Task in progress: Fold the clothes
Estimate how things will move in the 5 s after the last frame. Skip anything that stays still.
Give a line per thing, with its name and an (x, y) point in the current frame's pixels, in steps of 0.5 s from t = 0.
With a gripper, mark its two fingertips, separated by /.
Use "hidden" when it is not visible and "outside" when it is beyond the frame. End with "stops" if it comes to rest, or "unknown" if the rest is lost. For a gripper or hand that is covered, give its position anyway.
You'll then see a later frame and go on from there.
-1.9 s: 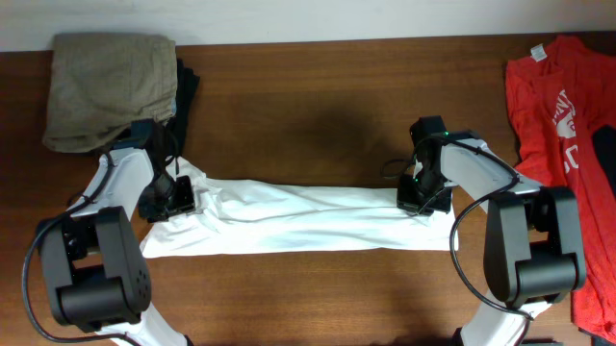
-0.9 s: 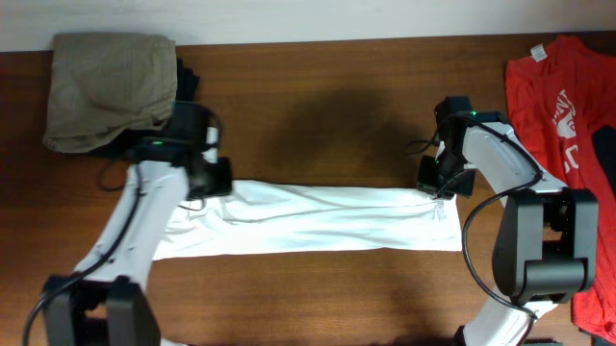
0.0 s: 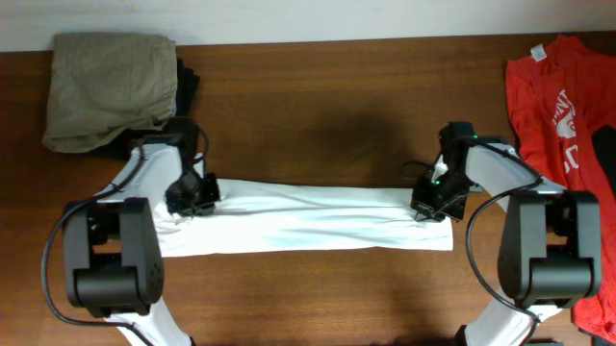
white T-shirt: (292, 217) (287, 218) (282, 219) (278, 219) (288, 218) (314, 213) (291, 215) (280, 215) stops
robot's left gripper: (202, 214)/(211, 211) (180, 206)/(196, 201) (148, 183)/(195, 167) (149, 186)/(196, 170) stops
robot's right gripper: (419, 219)/(419, 219) (448, 197)/(449, 197) (447, 187)/(480, 201) (416, 210)/(439, 224) (413, 225)/(414, 225) (460, 200)/(461, 201) (366, 192)/(367, 192) (317, 207)/(317, 207) (291, 211)/(317, 212) (314, 184)/(314, 184) (306, 197)/(307, 197)

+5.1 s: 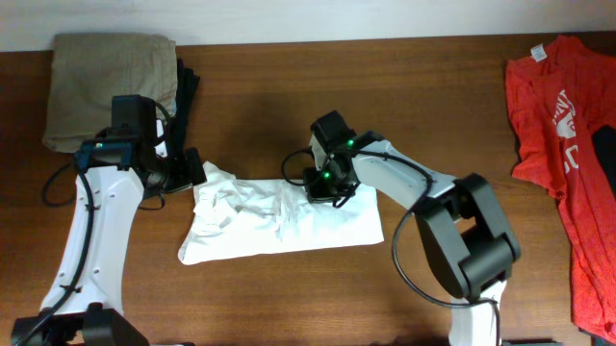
white T-shirt: (278, 215) (278, 215) (285, 214) (287, 213) (287, 213) (287, 213) (288, 213) (283, 210) (256, 198) (285, 200) (295, 201)
robot's left gripper: (150, 191)/(197, 174) (150, 191)/(197, 175) (151, 191)/(198, 175) (155, 196)/(200, 180) (170, 205)/(204, 189) (193, 219)/(221, 203) (217, 217)/(239, 207) (217, 220)/(217, 220) (200, 178)/(201, 178) (265, 175)/(266, 175) (301, 184)/(302, 184)
robot's right gripper: (309, 198)/(311, 198) (348, 190)/(353, 190) (360, 197)/(365, 197) (388, 174)/(409, 176) (414, 171)/(436, 174) (414, 168)/(435, 171) (412, 168)/(433, 171) (412, 173)/(433, 177) (372, 192)/(391, 195) (344, 205)/(361, 207) (340, 204)/(357, 206)

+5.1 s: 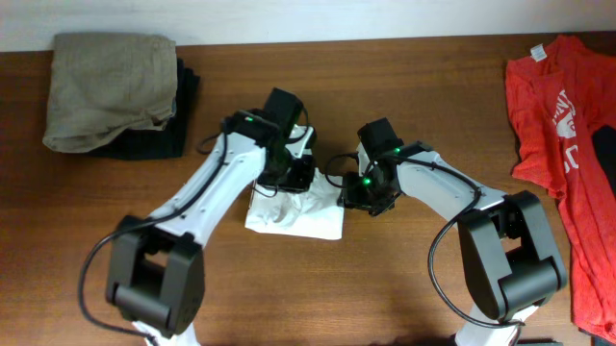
robot's left gripper: (306, 186)/(307, 186) (301, 188)/(322, 189) (252, 165)/(276, 163) (243, 172)/(262, 170) (249, 183)/(267, 181) (249, 184)/(267, 182) (240, 192)/(257, 190) (279, 229)/(279, 229) (266, 245)/(266, 245) (259, 188)/(259, 188) (273, 175)/(273, 175)
robot's right gripper: (340, 204)/(357, 206) (372, 184)/(388, 188) (344, 153)/(361, 156) (300, 172)/(301, 172) (332, 198)/(332, 198) (355, 194)/(355, 194) (320, 180)/(321, 180) (309, 202)/(309, 202) (333, 209)/(333, 209) (328, 152)/(328, 152) (311, 177)/(311, 177)

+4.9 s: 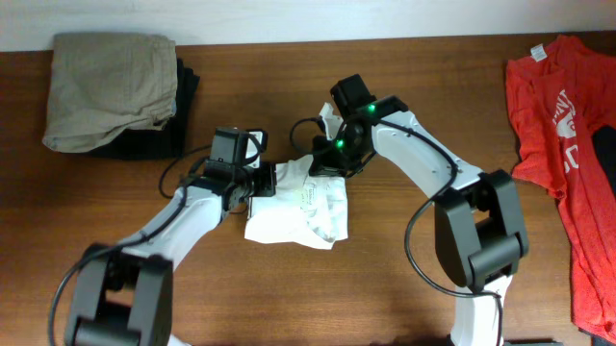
white T-shirt: (297, 203) (297, 204) (310, 202) (310, 202) (312, 204) (313, 203) (321, 205) (321, 205) (321, 205) (321, 205) (326, 203)
robot's left gripper: (271, 174)/(271, 174) (259, 177)/(259, 177) (230, 170)/(234, 169) (258, 202)/(263, 201) (279, 227)/(283, 226) (262, 231)/(264, 231) (233, 205)/(244, 204) stops
robot's right gripper: (311, 174)/(311, 174) (317, 195)/(318, 195) (354, 192)/(354, 192) (332, 185)/(332, 185) (328, 221)/(329, 221) (347, 226)/(347, 226) (358, 188)/(359, 188) (347, 189)/(355, 189) (345, 195)/(353, 195) (348, 198)/(349, 198) (345, 197)/(345, 197)

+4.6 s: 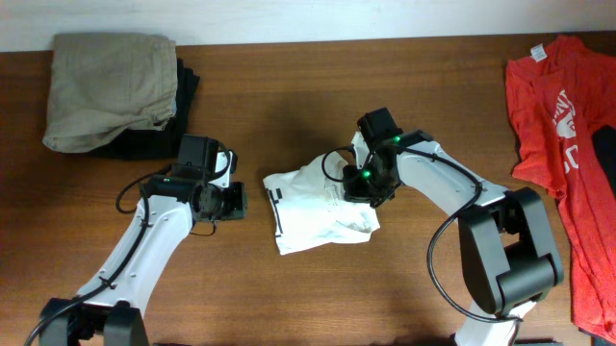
white T-shirt: (321, 205) (327, 203) (334, 201) (341, 199) (341, 199) (342, 199) (346, 198) (346, 184) (279, 129) (196, 77) (142, 52)
robot's left gripper: (231, 205)/(244, 204) (231, 205)/(244, 204) (229, 206)/(243, 204) (229, 206)/(243, 204) (235, 205)/(270, 201) (291, 214)/(321, 205) (303, 210)/(332, 199) (320, 198)/(321, 197) (243, 133)/(244, 133) (169, 58)/(172, 58) (107, 64)/(109, 64)
robot's right gripper: (347, 198)/(348, 198) (347, 198)/(347, 198) (356, 186)/(356, 186) (373, 184)/(373, 184) (385, 170)/(416, 173) (438, 134)/(474, 146) (437, 135)/(474, 146) (437, 138)/(473, 148) (439, 147)/(473, 157) (440, 153)/(473, 162) (441, 154)/(473, 163)

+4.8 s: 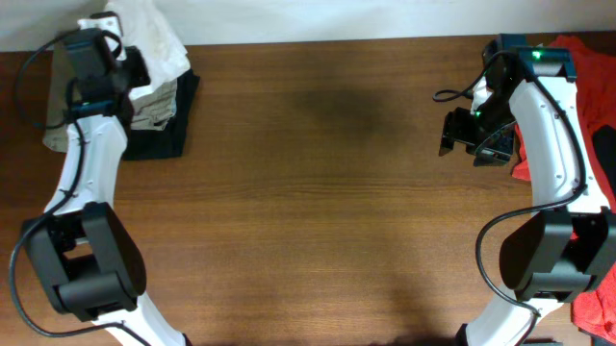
white T-shirt: (146, 46) (135, 60) (123, 74) (120, 80) (121, 81) (121, 81) (116, 81) (121, 84) stops
robot's left gripper: (121, 55)/(124, 54) (99, 93)/(102, 91) (45, 125)/(79, 95) (36, 53)/(36, 53) (85, 93)/(85, 93) (100, 43)/(100, 43) (138, 78)/(139, 77) (59, 39)/(109, 18) (66, 109)/(121, 85) stops
robot's right gripper: (441, 154)/(473, 163) (441, 157)/(473, 167) (439, 158)/(471, 167) (421, 157)/(452, 163) (419, 160)/(450, 166) (416, 159)/(448, 165) (396, 165)/(428, 167) (407, 152)/(439, 156) (457, 234)/(511, 229) (488, 257)/(556, 254) (487, 258)/(555, 255)

